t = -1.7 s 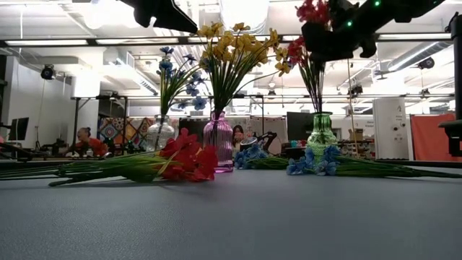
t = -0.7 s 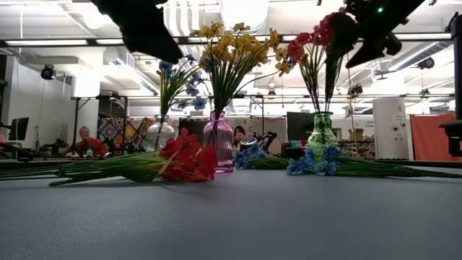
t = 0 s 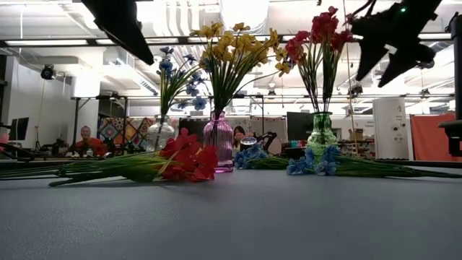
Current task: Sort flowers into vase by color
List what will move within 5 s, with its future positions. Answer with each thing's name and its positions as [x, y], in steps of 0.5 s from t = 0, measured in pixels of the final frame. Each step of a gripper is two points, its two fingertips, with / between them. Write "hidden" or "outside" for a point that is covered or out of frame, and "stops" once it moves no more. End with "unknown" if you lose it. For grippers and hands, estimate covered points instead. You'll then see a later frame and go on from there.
blue flower bunch: [349, 165] [349, 165] [349, 165] [349, 165] [349, 140] [349, 77] [349, 14] [302, 1] [271, 2] [246, 3] [239, 4]
robot's left gripper: [152, 63]/[151, 59] [153, 61]/[152, 56] [159, 61]/[158, 56] [163, 66]/[162, 63] [171, 64]/[171, 58] [181, 56]/[178, 50] [209, 10]/outside outside outside outside outside
robot's right gripper: [359, 80]/[379, 86] [388, 108]/[406, 114] [381, 144]/[395, 146] [388, 178]/[398, 171] [390, 177]/[393, 175] [388, 130]/[389, 130] outside outside outside outside outside

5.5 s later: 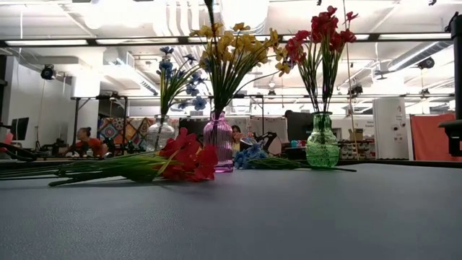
blue flower bunch: [209, 1] [162, 1] [166, 12] [168, 21] [168, 31] [165, 43] [164, 54] [164, 58] [161, 66] [154, 71] [152, 70]
robot's left gripper: outside outside [167, 31]/[169, 30] [169, 36]/[170, 35] [172, 43]/[173, 42] [168, 58]/[169, 58] [165, 69]/[167, 68] [165, 74]/[167, 74] [158, 82]/[168, 80] [137, 95]/[153, 93] [115, 90]/[128, 87]

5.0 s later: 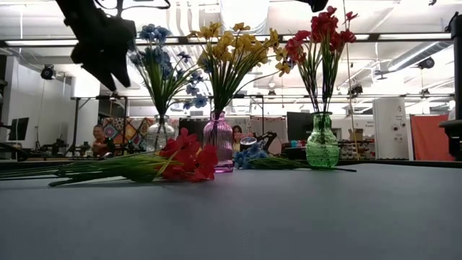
red flower bunch: [134, 165] [134, 165] [134, 165] [134, 165] [134, 165] [134, 165] [135, 165] [144, 147] [142, 57] [167, 6] [210, 7]
robot's left gripper: [115, 90]/[128, 87] [77, 82]/[87, 80] [60, 69]/[45, 44] [54, 110]/[18, 93] [63, 142]/[29, 145] [61, 168]/[28, 182] [39, 181]/[23, 188] [26, 164]/[25, 164] [106, 68]/[106, 68] outside [217, 8]/[217, 8]
robot's right gripper: outside outside outside [331, 34]/[330, 50] [377, 73]/[378, 83] [376, 81]/[377, 89] [374, 80]/[374, 89] [373, 79]/[374, 89] [351, 73]/[349, 81] [272, 8]/[268, 26] outside

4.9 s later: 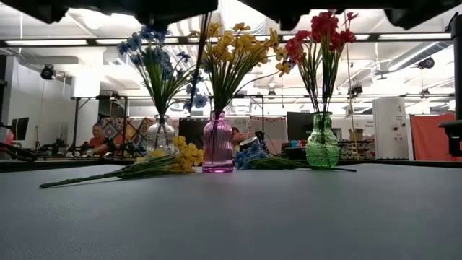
red flower bunch: [208, 6] [221, 10] [258, 9] [295, 7] [325, 7] [325, 13] [322, 15] [318, 15] [315, 18] [312, 22] [310, 26]
robot's left gripper: [215, 2]/[215, 2] [227, 18]/[227, 18] [226, 19]/[226, 19] [222, 29]/[226, 24] [217, 41]/[224, 38] [217, 42]/[224, 40] [216, 48]/[222, 49] [213, 55]/[219, 58] [211, 59]/[217, 62] [209, 63]/[214, 67] [207, 65]/[213, 69]
robot's right gripper: outside outside outside outside [314, 10]/[314, 10] [313, 24]/[314, 24] [307, 26]/[307, 26] [302, 23]/[302, 23] [300, 32]/[301, 32] [297, 37]/[297, 37] [300, 45]/[300, 45]

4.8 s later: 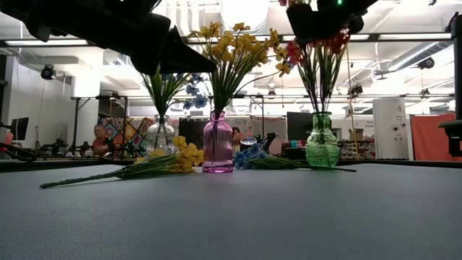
red flower bunch: [310, 25] [308, 28] [308, 30] [307, 32] [306, 34] [305, 36] [305, 40] [317, 45] [319, 49] [321, 54] [322, 54]
robot's left gripper: [208, 64]/[214, 68] [207, 65]/[213, 69] [207, 67]/[212, 71] [207, 67]/[212, 71] [206, 69]/[211, 74] [206, 69]/[211, 74] [206, 70]/[211, 75] [206, 70]/[211, 75] [205, 71]/[211, 76] [202, 69]/[209, 74] [190, 78]/[194, 82]
robot's right gripper: [299, 43]/[299, 43] [300, 46]/[300, 46] [299, 48]/[299, 48] [299, 48]/[299, 48] [299, 48]/[300, 48] [299, 56]/[299, 55] [300, 58]/[301, 58] [299, 48]/[309, 48] [299, 37]/[311, 37] [300, 37]/[316, 39] [305, 29]/[318, 30]

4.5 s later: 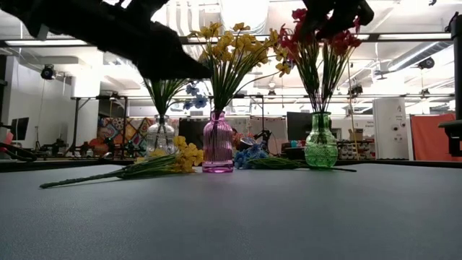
yellow flower bunch: [149, 165] [149, 165] [149, 165] [149, 165] [147, 161] [154, 116] [157, 51] [155, 1] [181, 1] [229, 1] [225, 1]
robot's left gripper: [202, 69]/[209, 74] [190, 78]/[194, 82] [129, 113]/[136, 111] [121, 165]/[127, 177] [117, 174]/[118, 177] [98, 119]/[98, 119] [127, 9]/[126, 9] outside outside outside outside
robot's right gripper: [300, 37]/[316, 39] [305, 29]/[318, 30] [302, 13]/[314, 16] [303, 15]/[314, 18] [302, 15]/[313, 19] [305, 5]/[314, 11] outside outside outside outside outside

